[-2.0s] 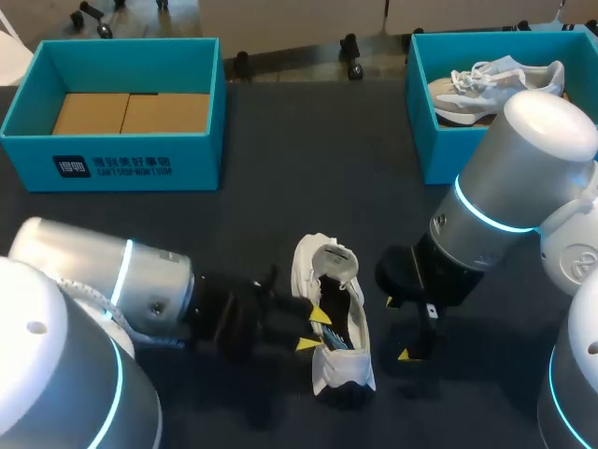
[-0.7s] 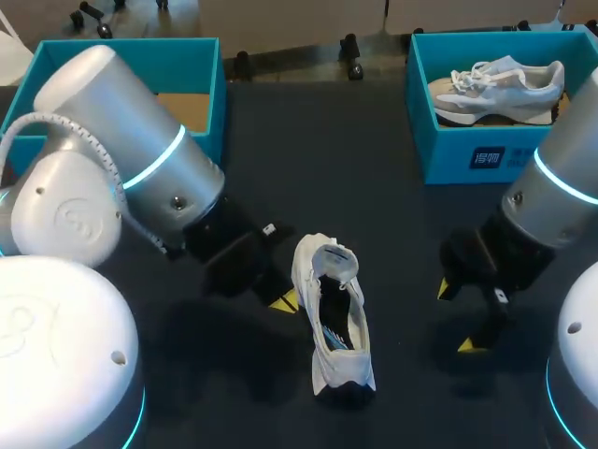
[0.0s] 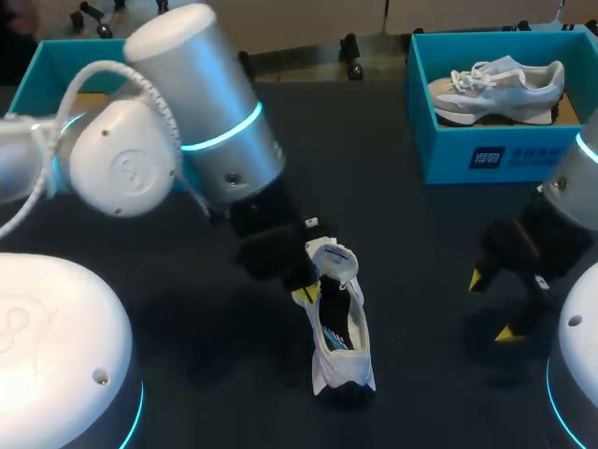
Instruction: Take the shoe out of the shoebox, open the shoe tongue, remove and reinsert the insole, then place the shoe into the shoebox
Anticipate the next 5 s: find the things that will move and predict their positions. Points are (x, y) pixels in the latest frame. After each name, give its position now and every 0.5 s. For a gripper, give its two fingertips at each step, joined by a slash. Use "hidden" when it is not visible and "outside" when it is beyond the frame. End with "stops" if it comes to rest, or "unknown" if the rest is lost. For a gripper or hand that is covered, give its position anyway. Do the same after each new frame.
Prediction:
robot's left gripper: (313, 300)/(312, 300) (320, 304)/(319, 304) (320, 323)/(319, 323) (325, 326)/(324, 326) (323, 335)/(322, 334) (327, 347)/(327, 347) (344, 338)/(343, 338) (324, 345)/(323, 345) (338, 351)/(337, 351) (343, 343)/(342, 343) (330, 362)/(329, 362)

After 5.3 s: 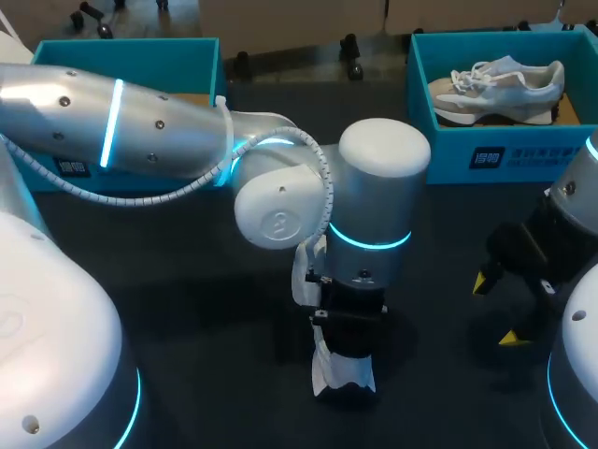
robot's left gripper: (342, 358)/(341, 358) (349, 341)/(348, 341) (331, 361)/(331, 361) (345, 352)/(344, 352) (348, 347)/(347, 347) (337, 362)/(336, 362) (352, 350)/(351, 350) (345, 328)/(344, 328) (342, 317)/(341, 317) (347, 316)/(324, 319) (360, 312)/(309, 320)

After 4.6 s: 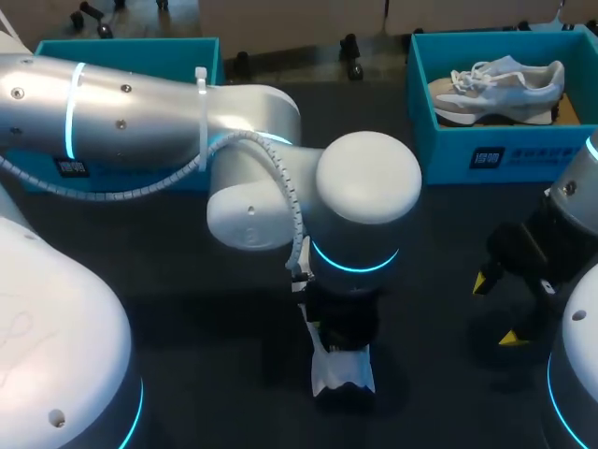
robot's left gripper: (349, 315)/(319, 320) (362, 307)/(310, 315) (366, 284)/(315, 293) (359, 248)/(307, 258) (362, 219)/(309, 227) (348, 219)/(329, 222) (339, 249)/(322, 251) (328, 281)/(313, 282) (339, 275)/(325, 278) (332, 307)/(319, 308) (333, 307)/(319, 309)

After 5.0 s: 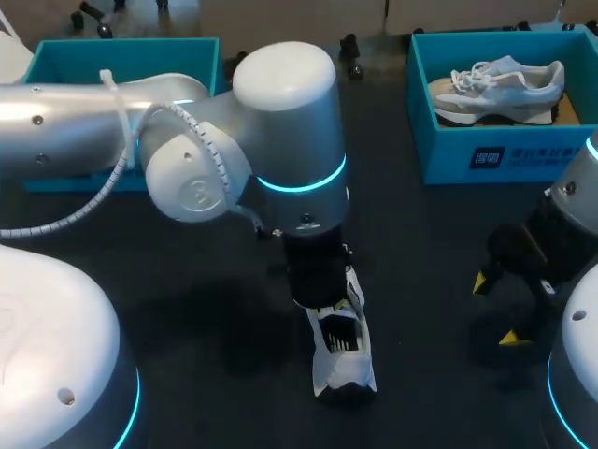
robot's left gripper: (333, 307)/(319, 309) (335, 303)/(304, 313) (338, 296)/(280, 316) (335, 302)/(286, 337) (331, 317)/(297, 367) (330, 320)/(297, 370) (325, 330)/(312, 391) (333, 335)/(326, 394) (347, 342)/(343, 398) (349, 353)/(348, 407) (344, 360)/(346, 410)

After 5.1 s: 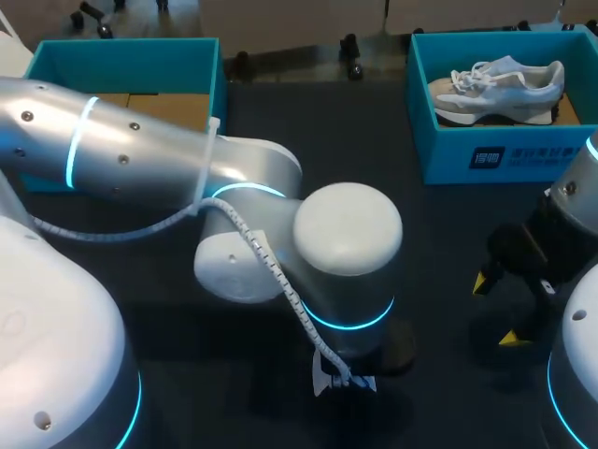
white sneaker with black logo: (334, 318) (335, 313) (335, 301) (323, 256) (305, 194) (296, 177) (280, 121) (249, 65) (197, 34) (139, 18) (116, 12)
robot's left gripper: (345, 363)/(346, 409) (346, 383)/(347, 393) (344, 367)/(345, 376) (324, 321)/(323, 331) (298, 249)/(295, 258) (290, 229)/(287, 238) (280, 180)/(278, 188) (237, 106)/(235, 113) (188, 75)/(186, 80) (123, 48)/(121, 53) (103, 40)/(100, 45)

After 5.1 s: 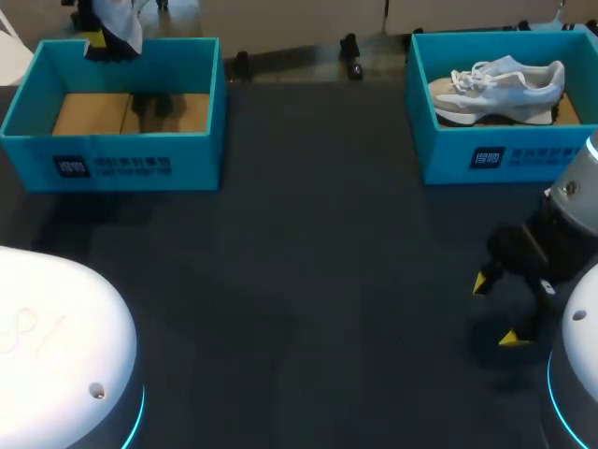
white sneaker with black logo: (116, 11) (92, 7) (82, 7) (86, 15) (99, 25) (103, 37) (105, 44) (120, 55) (104, 63) (109, 76) (114, 90)
robot's left gripper: (103, 40)/(100, 45) (80, 24)/(79, 29) (52, 25)/(47, 29) (31, 36)/(22, 39) (30, 39)/(21, 40) (24, 39)/(15, 38) (30, 46)/(21, 44) (46, 60)/(37, 58) (30, 67)/(22, 66) (42, 85)/(34, 83) (42, 90)/(33, 88)

